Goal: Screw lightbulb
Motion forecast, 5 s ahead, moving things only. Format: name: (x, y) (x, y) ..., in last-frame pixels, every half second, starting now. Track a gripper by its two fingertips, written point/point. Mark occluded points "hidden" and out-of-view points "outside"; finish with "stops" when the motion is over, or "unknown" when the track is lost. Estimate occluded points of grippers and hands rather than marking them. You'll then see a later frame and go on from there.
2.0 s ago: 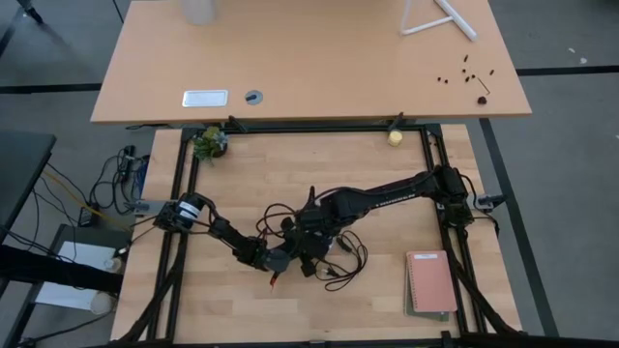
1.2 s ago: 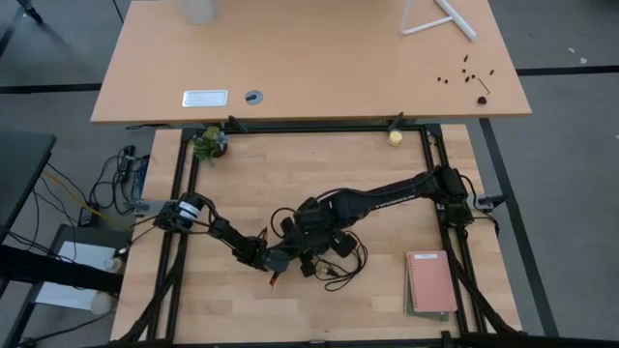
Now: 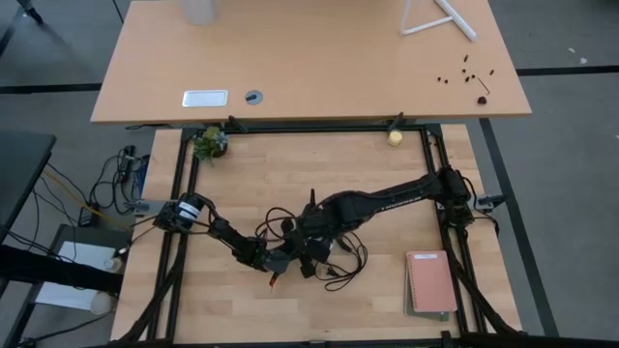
robot's right gripper: (315, 244)/(326, 221) (314, 245)/(325, 223) (316, 244)/(324, 225) (321, 244)/(320, 226) (327, 241)/(312, 230) (326, 248)/(315, 230) (317, 251)/(327, 227) (315, 238)/(331, 219) (314, 240)/(329, 221) (316, 240)/(324, 225) (322, 246)/(317, 229)

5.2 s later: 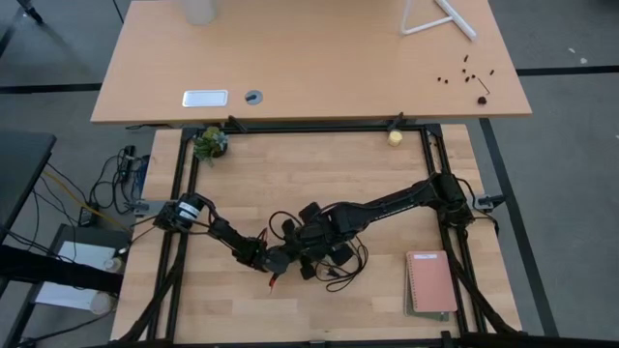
robot's right gripper: (324, 245)/(314, 231) (325, 240)/(311, 227) (322, 248)/(318, 223) (317, 244)/(327, 221) (316, 243)/(329, 222) (314, 245)/(324, 227) (321, 244)/(319, 225) (328, 235)/(313, 224) (331, 248)/(323, 224) (341, 249)/(340, 222) (335, 249)/(341, 223)

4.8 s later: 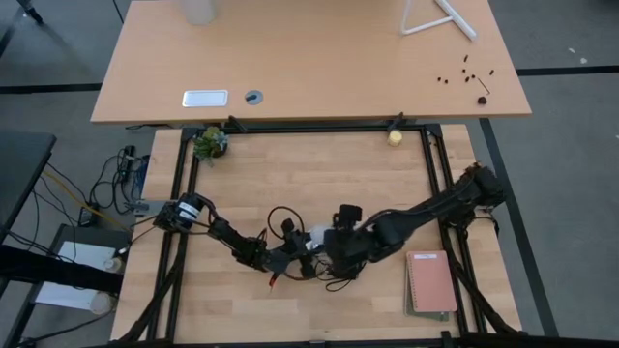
robot's right gripper: (330, 254)/(332, 227) (329, 251)/(336, 227) (317, 246)/(325, 222) (335, 232)/(347, 212) (323, 248)/(332, 224) (321, 237)/(331, 215) (332, 245)/(342, 226) (322, 240)/(330, 218) (332, 241)/(342, 222) (319, 244)/(326, 222) (331, 243)/(341, 223)

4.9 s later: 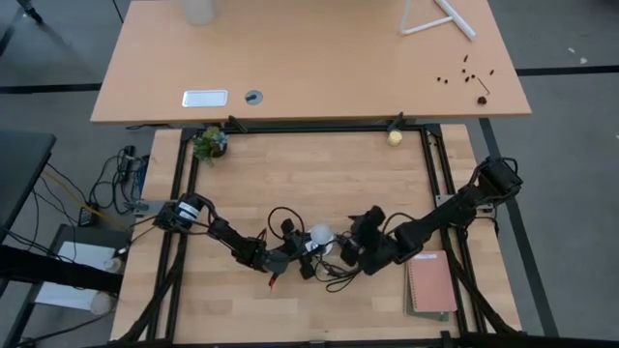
white lightbulb: (320, 235) (320, 235) (320, 235) (320, 235) (320, 235) (320, 235) (319, 233) (326, 252) (338, 259) stops
robot's right gripper: (336, 234)/(349, 216) (322, 245)/(329, 223) (317, 242)/(321, 220) (336, 221)/(347, 203) (321, 245)/(326, 223) (344, 215)/(357, 199) (321, 245)/(326, 223) (340, 216)/(353, 198) (339, 230)/(351, 213) (338, 264)/(342, 242) (341, 268)/(345, 247)

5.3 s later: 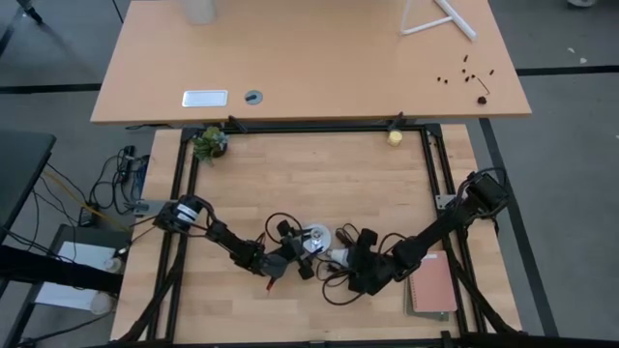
white lightbulb: (340, 257) (340, 255) (353, 228) (370, 207) (373, 204) (371, 205) (370, 205) (367, 206) (360, 205) (353, 204) (352, 204)
robot's left gripper: (314, 229)/(323, 246) (313, 229)/(322, 246) (310, 228)/(320, 245) (307, 227)/(318, 243) (309, 230)/(318, 248) (295, 226)/(303, 244) (290, 223)/(299, 241) (281, 238)/(286, 260) (262, 268)/(258, 283) (240, 274)/(240, 275) (235, 280)/(235, 280)
robot's right gripper: (340, 266)/(345, 246) (340, 263)/(345, 246) (349, 231)/(358, 215) (366, 214)/(378, 201) (368, 217)/(383, 204) (368, 215)/(385, 199) (367, 211)/(383, 195) (377, 239)/(385, 214) (386, 266)/(381, 238) (412, 278)/(391, 255) (411, 274)/(391, 252)

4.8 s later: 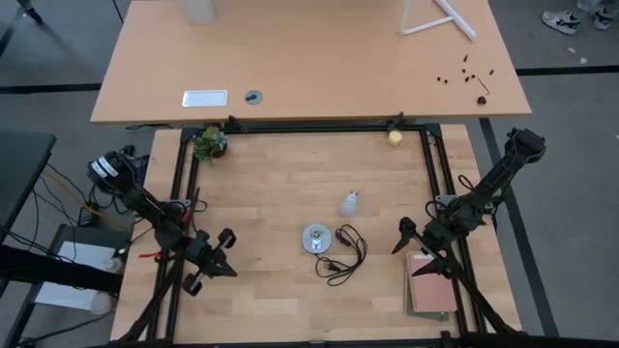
white lightbulb: (349, 204) (356, 205) (363, 205) (364, 206) (356, 205) (349, 204) (352, 205) (361, 206) (367, 206) (364, 206) (355, 205)
robot's left gripper: (236, 276)/(236, 276) (236, 282)/(236, 282) (236, 282)/(236, 282) (234, 280)/(234, 280) (229, 275)/(229, 275) (220, 266)/(220, 266) (233, 264)/(233, 265) (235, 255)/(235, 255) (237, 240)/(237, 240) (241, 217)/(241, 217) (242, 200)/(242, 200)
robot's right gripper: (412, 275)/(392, 253) (410, 273)/(391, 251) (410, 273)/(391, 251) (410, 273)/(391, 250) (405, 271)/(390, 249) (407, 270)/(392, 248) (407, 270)/(392, 248) (400, 252)/(388, 230) (393, 225)/(386, 203) (386, 197)/(387, 177) (387, 175)/(394, 159)

